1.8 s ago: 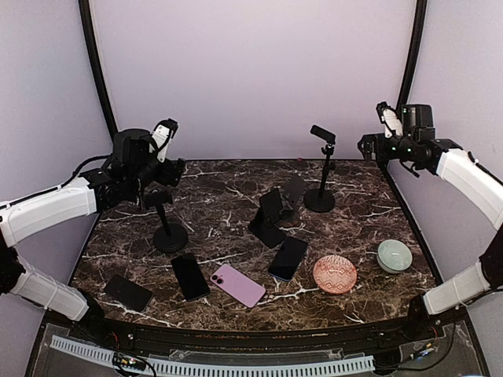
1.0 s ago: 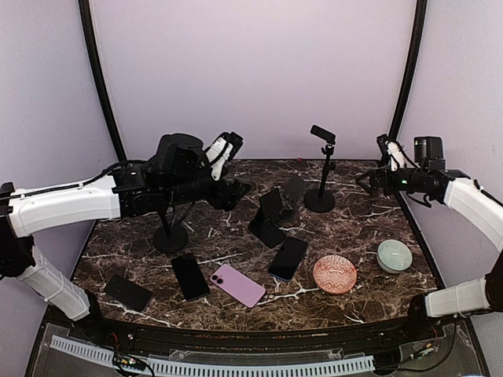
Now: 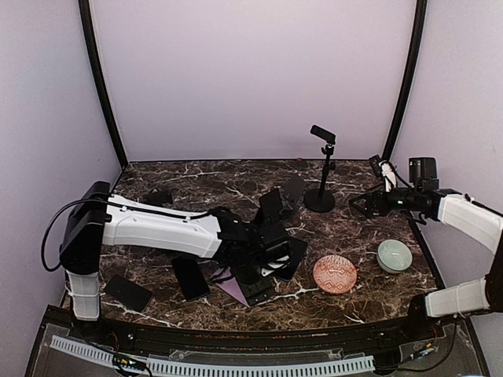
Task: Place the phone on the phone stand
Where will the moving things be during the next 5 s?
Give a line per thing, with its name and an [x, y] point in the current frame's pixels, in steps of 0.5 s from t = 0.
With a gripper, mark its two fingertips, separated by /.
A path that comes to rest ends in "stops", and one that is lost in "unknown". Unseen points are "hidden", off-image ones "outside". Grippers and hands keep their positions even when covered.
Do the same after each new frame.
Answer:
dark blue phone: [288, 258] [288, 258] [288, 258] [288, 258] [288, 258] [281, 262] [273, 266] [271, 267] [272, 266] [274, 262] [283, 248]
robot's left gripper: [249, 273]/[263, 300] [269, 256]/[292, 279] [272, 258]/[296, 277] [271, 259]/[295, 278] [268, 262]/[290, 280] [251, 274]/[269, 291] [257, 264]/[281, 285] [257, 267]/[277, 285] [258, 269]/[276, 285] [261, 262]/[280, 277] [269, 248]/[289, 268]
robot's right gripper: [350, 202]/[367, 192] [349, 203]/[366, 192] [350, 203]/[368, 191] [350, 204]/[368, 192] [350, 204]/[368, 192] [350, 205]/[368, 193] [350, 205]/[368, 193] [350, 205]/[368, 193] [351, 203]/[369, 191] [365, 197]/[383, 189] [353, 181]/[367, 174]

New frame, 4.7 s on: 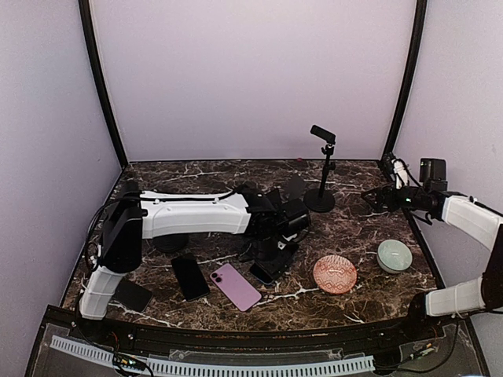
dark blue phone: [274, 261] [287, 242] [299, 223] [312, 204] [309, 183] [306, 163] [303, 159] [301, 164] [299, 168] [298, 172] [296, 181]
robot's left gripper: [260, 259]/[279, 276] [269, 232]/[292, 250] [279, 207]/[304, 224] [280, 204]/[305, 222] [281, 208]/[305, 226] [271, 199]/[304, 220] [238, 202]/[275, 218] [235, 202]/[272, 218] stops
robot's right gripper: [362, 195]/[379, 188] [350, 176]/[360, 170] [318, 184]/[324, 181] [311, 190]/[313, 189] [310, 194]/[311, 194] [315, 155]/[316, 155] [314, 146]/[316, 146] [310, 152]/[312, 151] [306, 159]/[309, 158] [304, 162]/[307, 162] [302, 170]/[305, 170]

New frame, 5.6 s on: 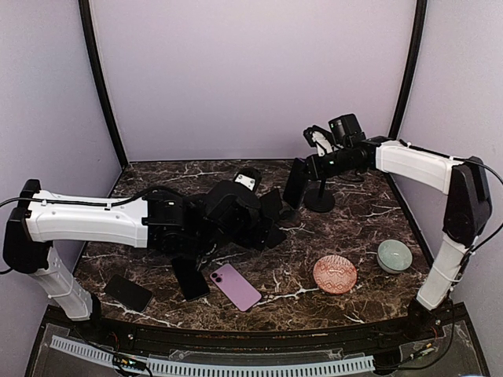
pink phone: [236, 287] [236, 287] [236, 287] [236, 287] [236, 287] [236, 287] [233, 278] [233, 273] [233, 273] [233, 274] [235, 278]
robot's left gripper: [233, 208]/[270, 223] [236, 211]/[272, 227] [236, 204]/[273, 221] [214, 208]/[247, 230] [171, 191]/[210, 198] [177, 185]/[213, 184] [172, 183]/[207, 184] [172, 180]/[208, 184] [170, 185]/[206, 189] [158, 190]/[192, 191] [164, 195]/[199, 198]
robot's right gripper: [299, 173]/[305, 172] [294, 173]/[310, 170] [314, 145]/[332, 139] [295, 232]/[299, 214] [249, 298]/[250, 264] [237, 309]/[242, 275] [244, 294]/[253, 262] [245, 295]/[250, 264] [239, 279]/[245, 251] [239, 285]/[245, 258] [241, 292]/[245, 269]

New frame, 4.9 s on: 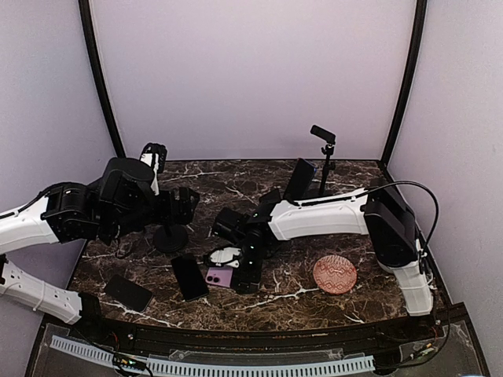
pink phone: [233, 278] [244, 281] [252, 263] [255, 267] [258, 271] [257, 274] [256, 275] [255, 275] [253, 274] [249, 270] [253, 251]
robot's left gripper: [164, 195]/[198, 197] [173, 194]/[208, 202] [194, 208]/[216, 232] [220, 238]/[221, 274] [239, 248]/[235, 287] [241, 256]/[236, 286] [237, 258]/[235, 280] [238, 261]/[234, 286] [232, 269]/[231, 279] [231, 265]/[230, 271] [231, 246]/[231, 251]
robot's right gripper: [241, 293]/[245, 267] [253, 290]/[256, 272] [263, 275]/[262, 255] [270, 279]/[262, 260] [275, 282]/[266, 264] [274, 286]/[264, 269] [272, 286]/[263, 270] [271, 285]/[262, 270] [269, 284]/[260, 269] [271, 277]/[262, 258] [286, 250]/[277, 224]

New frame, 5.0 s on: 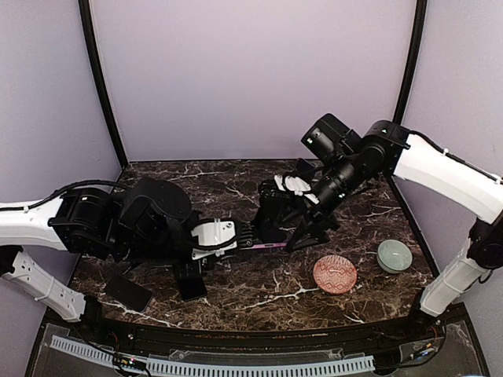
pink phone: [253, 249] [244, 239] [244, 245] [260, 194] [269, 171] [275, 170] [278, 174] [273, 187] [268, 200] [267, 209] [269, 211]
robot's left gripper: [231, 245]/[232, 251] [229, 237]/[230, 243] [229, 231]/[231, 239] [208, 149]/[244, 175] [237, 162]/[259, 175] [255, 160]/[261, 164] [271, 161]/[273, 163] [256, 180]/[258, 181] [259, 191]/[261, 193] [261, 195]/[263, 197] [264, 197]/[266, 199]
robot's right gripper: [286, 250]/[277, 225] [277, 239]/[275, 231] [275, 244]/[275, 242] [291, 192]/[290, 191] [299, 184]/[298, 183] [302, 187]/[301, 186] [311, 183]/[302, 175] [324, 135]/[330, 131] [325, 137]/[335, 135] stops

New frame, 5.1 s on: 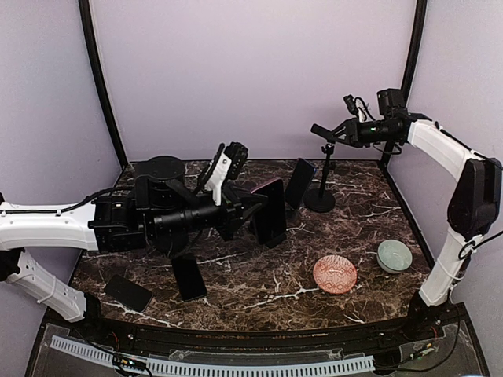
pink phone: [269, 211] [270, 213] [262, 199] [232, 156] [221, 137] [210, 122] [216, 135] [243, 170] [241, 170] [244, 174] [246, 178]
tall black phone stand with round base: [321, 173] [334, 169] [344, 139] [332, 136] [310, 162] [270, 222] [263, 241] [270, 248] [274, 243] [279, 237] [280, 236]
robot's left gripper: [264, 197]/[266, 199] [266, 200]/[268, 202] [259, 182]/[261, 184] [225, 145]/[227, 147] [205, 108]/[207, 110] [202, 105]/[204, 107] [204, 120]/[206, 122] [237, 151]/[238, 154] [230, 150]/[231, 153] [238, 156]/[239, 159] [240, 164]/[242, 167]
robot's right gripper: [329, 136]/[334, 138] [337, 135]/[340, 136] [358, 106]/[360, 105] [366, 85]/[365, 84] [346, 102]/[341, 101] [284, 178]/[280, 176] [272, 215]/[269, 210] [277, 226]/[273, 218] [280, 226]/[277, 217] [286, 207]/[286, 201] [289, 201]/[290, 199]

